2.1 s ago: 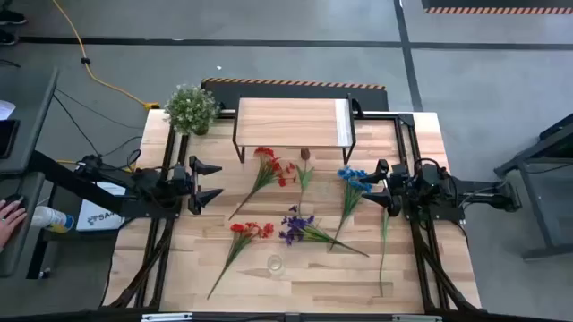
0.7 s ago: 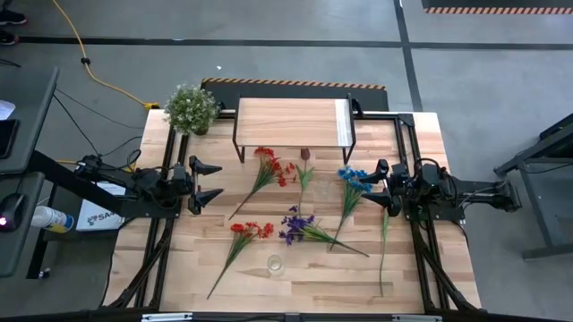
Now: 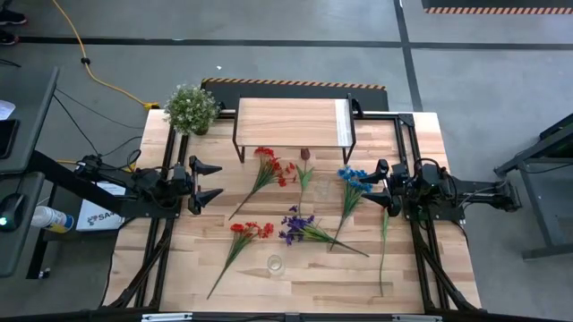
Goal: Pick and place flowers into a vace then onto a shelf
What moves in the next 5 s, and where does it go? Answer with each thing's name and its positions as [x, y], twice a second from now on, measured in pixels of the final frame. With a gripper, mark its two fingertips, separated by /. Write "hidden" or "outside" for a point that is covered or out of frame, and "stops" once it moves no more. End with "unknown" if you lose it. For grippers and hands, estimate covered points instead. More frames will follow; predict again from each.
robot's left gripper: [221, 169]/[222, 192] [217, 163]/[213, 179] [212, 165]/[202, 186] [229, 165]/[226, 190] [246, 184]/[242, 212] [248, 188]/[246, 216] [250, 181]/[251, 208] [232, 163]/[245, 185] [233, 171]/[249, 189] [249, 176]/[263, 193] [247, 183]/[262, 197]
robot's right gripper: [362, 194]/[359, 180] [377, 185]/[370, 170] [430, 171]/[419, 152] [439, 146]/[434, 128] [420, 132]/[419, 113] [398, 126]/[398, 107] [394, 127]/[394, 107] [394, 127]/[394, 107] [391, 128]/[392, 109] [396, 129]/[395, 111] [398, 133]/[396, 114]

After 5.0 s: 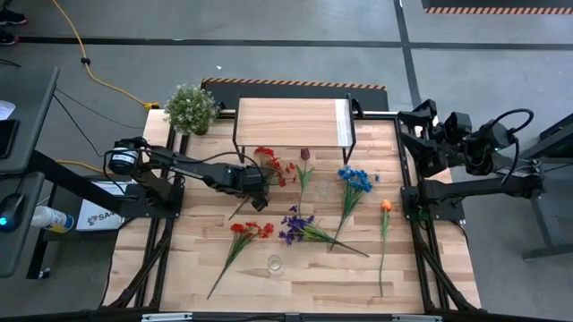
red flower bunch: [266, 176] [266, 176] [266, 176] [265, 176] [264, 175] [261, 174] [260, 175] [269, 181] [275, 193] [265, 211] [260, 226]
robot's left gripper: [247, 183]/[262, 197] [247, 188]/[262, 202] [247, 191]/[261, 204] [251, 193]/[257, 198] [252, 192]/[254, 193] [239, 184]/[240, 185] [241, 187]/[242, 188] [250, 196]/[251, 198] [260, 212]/[261, 214] [257, 245]/[257, 247] [256, 245]/[257, 247]
robot's right gripper: [398, 133]/[396, 114] [395, 135]/[393, 115] [395, 135]/[393, 116] [395, 135]/[393, 116] [395, 135]/[393, 116] [395, 135]/[393, 116] [394, 135]/[392, 117] [394, 136]/[392, 117] [395, 135]/[390, 118] [394, 120]/[394, 106] [395, 108]/[401, 96]

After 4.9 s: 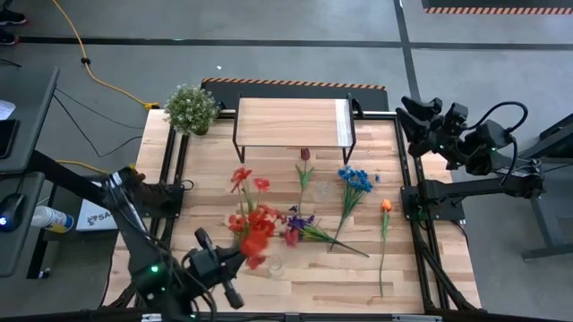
red flower bunch: [258, 226] [268, 223] [278, 224] [277, 225] [277, 225] [280, 225] [283, 226] [284, 228] [284, 231] [283, 237] [282, 243]
robot's left gripper: [252, 244]/[254, 246] [272, 243]/[274, 244] [278, 243]/[280, 245] [280, 243]/[281, 244] [277, 241]/[279, 243] [278, 243]/[280, 245] [279, 246]/[282, 250] [279, 248]/[283, 252] [279, 248]/[282, 252] [277, 247]/[284, 255] [269, 256]/[279, 271]

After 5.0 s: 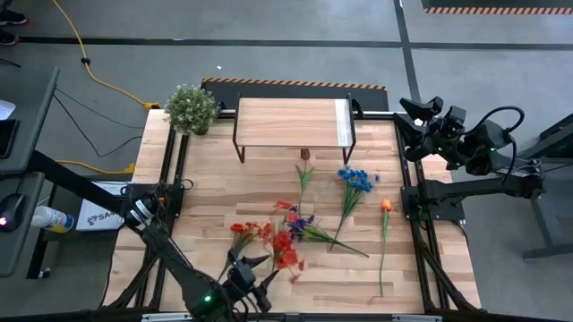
robot's left gripper: [269, 256]/[279, 271] [251, 273]/[259, 291] [234, 284]/[242, 299] [218, 265]/[230, 276] [221, 260]/[233, 271] [210, 264]/[223, 272] [212, 264]/[223, 272] [222, 258]/[233, 267] stops

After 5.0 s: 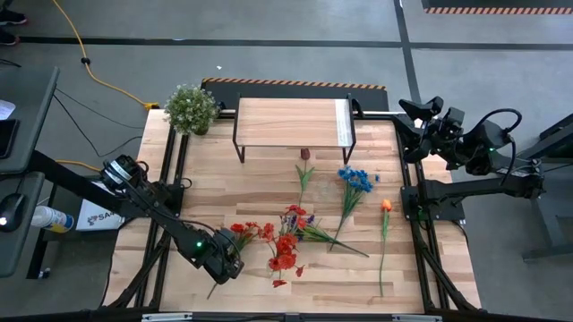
red flower bunch: [239, 249] [243, 250] [241, 250] [239, 249] [235, 242] [231, 230] [226, 219] [224, 217] [221, 217] [224, 223] [238, 237]
robot's left gripper: [223, 256]/[234, 263] [231, 258]/[242, 265] [229, 256]/[240, 263] [227, 256]/[237, 261] [228, 253]/[230, 254] [234, 239]/[236, 239] [220, 226]/[222, 226] [227, 224]/[229, 225] [236, 222]/[238, 223] [240, 233]/[241, 235] [252, 239]/[253, 241]

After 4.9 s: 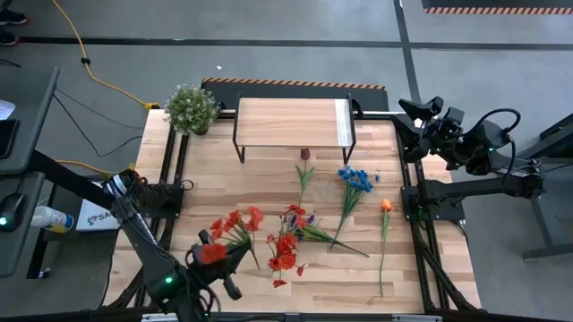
red flower bunch: [235, 238] [247, 235] [252, 238] [257, 241] [261, 243] [265, 247] [268, 250] [270, 254] [269, 258] [267, 262] [263, 265]
robot's left gripper: [249, 242]/[250, 244] [259, 236]/[260, 238] [263, 240]/[265, 241] [267, 242]/[268, 244] [267, 242]/[268, 243] [272, 244]/[273, 246] [272, 244]/[276, 248] [273, 246]/[275, 249] [270, 250]/[274, 256] [267, 252]/[275, 262] [259, 253]/[270, 268]

